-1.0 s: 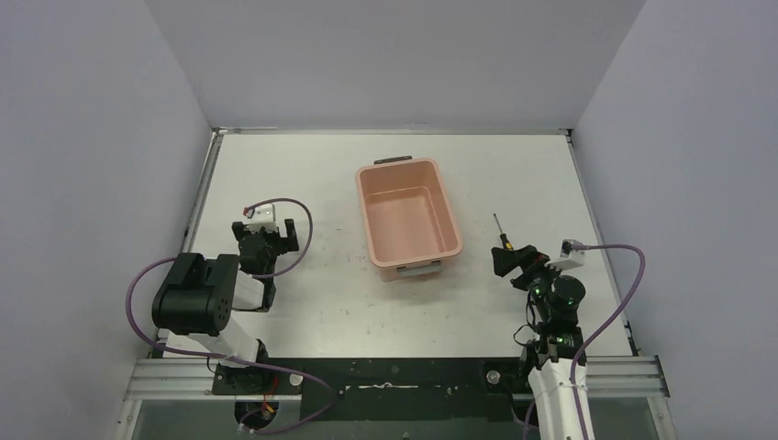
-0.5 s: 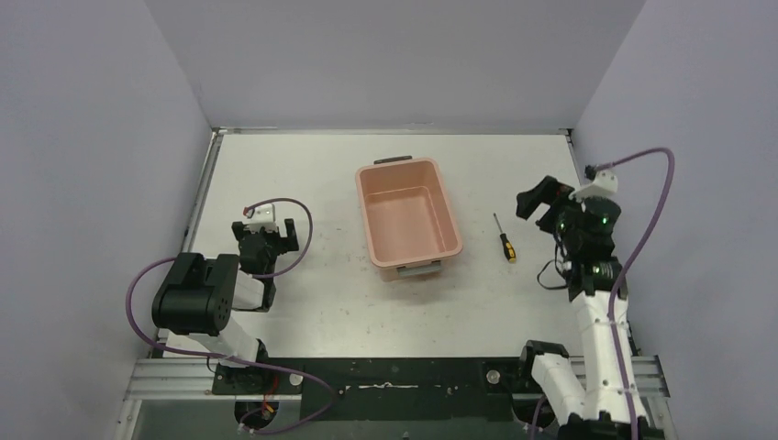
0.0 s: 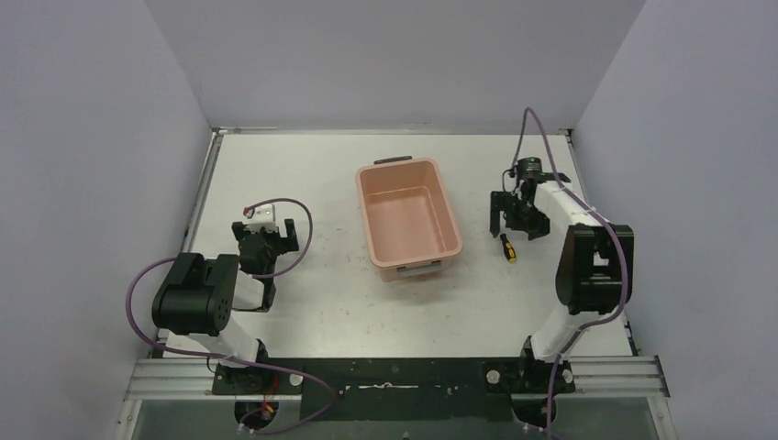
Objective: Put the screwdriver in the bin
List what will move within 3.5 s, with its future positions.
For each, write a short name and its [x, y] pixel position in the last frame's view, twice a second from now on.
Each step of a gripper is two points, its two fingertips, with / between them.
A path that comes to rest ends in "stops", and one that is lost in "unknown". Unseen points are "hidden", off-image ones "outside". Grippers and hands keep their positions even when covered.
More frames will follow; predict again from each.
black and yellow screwdriver: [504, 238] [516, 212] [505, 136] [445, 186] [410, 235] stops
right gripper: [494, 235]/[532, 237] [509, 218]/[529, 219] [497, 154]/[508, 157] [440, 199]/[450, 201] [399, 247]/[427, 245] [399, 211]/[437, 212] [445, 200]/[480, 206] [500, 250]/[532, 259]

